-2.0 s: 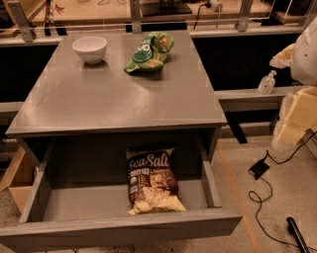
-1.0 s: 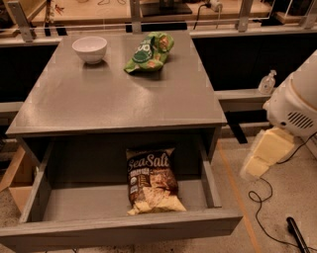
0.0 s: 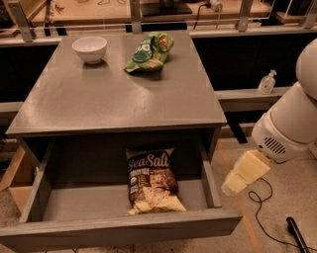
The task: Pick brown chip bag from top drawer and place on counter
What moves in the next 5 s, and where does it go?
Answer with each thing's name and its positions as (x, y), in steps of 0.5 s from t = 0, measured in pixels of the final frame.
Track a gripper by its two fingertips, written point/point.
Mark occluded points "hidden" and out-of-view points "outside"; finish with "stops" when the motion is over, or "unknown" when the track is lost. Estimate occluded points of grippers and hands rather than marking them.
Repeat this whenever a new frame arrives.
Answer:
robot gripper: (227, 191)/(259, 129) (200, 199)/(234, 143) (177, 203)/(213, 152) (157, 201)/(195, 155) (148, 193)/(187, 156) (145, 190)/(185, 160) (145, 193)/(184, 166) (146, 197)/(181, 173) (150, 202)/(173, 182) (157, 200)/(165, 191) (160, 194)/(166, 186)

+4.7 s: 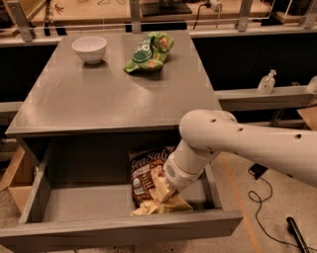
brown chip bag: (157, 181) (160, 183) (168, 175) (175, 164) (177, 161) (178, 148) (176, 145) (176, 145) (176, 145) (174, 156) (179, 161)
robot gripper: (159, 200)/(165, 191) (161, 192)/(167, 184) (168, 180)/(174, 172) (176, 170)/(181, 162) (178, 166)/(183, 158) (179, 149)/(184, 140) (177, 142)/(182, 134) (177, 142)/(182, 133) (177, 142)/(182, 133) (175, 153)/(180, 145) (179, 158)/(184, 149)

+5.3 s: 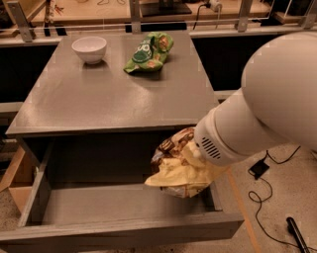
brown chip bag: (185, 162) (195, 144) (197, 136) (196, 133) (197, 133) (191, 136) (185, 142) (199, 151) (211, 154) (222, 154) (225, 155)
robot gripper: (184, 158)/(189, 150) (196, 137)/(201, 128) (197, 126)/(202, 118) (197, 123)/(202, 114) (197, 123)/(202, 114) (191, 125)/(196, 117) (185, 133)/(190, 125) (198, 142)/(203, 134) (211, 145)/(216, 137) (223, 145)/(228, 136) (227, 145)/(232, 136)

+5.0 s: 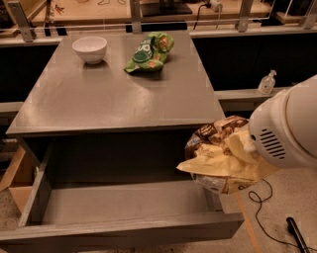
brown chip bag: (225, 155) (204, 126) (204, 126) (204, 121) (202, 105) (198, 90) (192, 83) (185, 85) (180, 88) (175, 89) (171, 91)
robot gripper: (227, 145)/(232, 136) (204, 115)/(209, 106) (204, 115)/(209, 106) (202, 109)/(207, 100) (196, 91)/(201, 83) (187, 67)/(192, 60) (177, 53)/(182, 47) (165, 59)/(171, 52) (157, 63)/(163, 57) (151, 66)/(158, 61) (145, 70)/(152, 65)

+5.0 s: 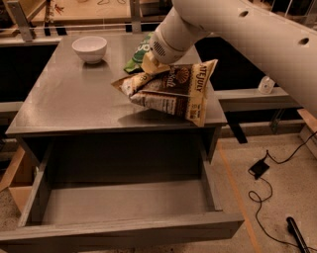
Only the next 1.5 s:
brown chip bag: (171, 91) (175, 85) (179, 79) (181, 75)
robot gripper: (145, 70)/(152, 65) (138, 75)/(160, 62) (131, 80)/(168, 59) (126, 83)/(173, 57)

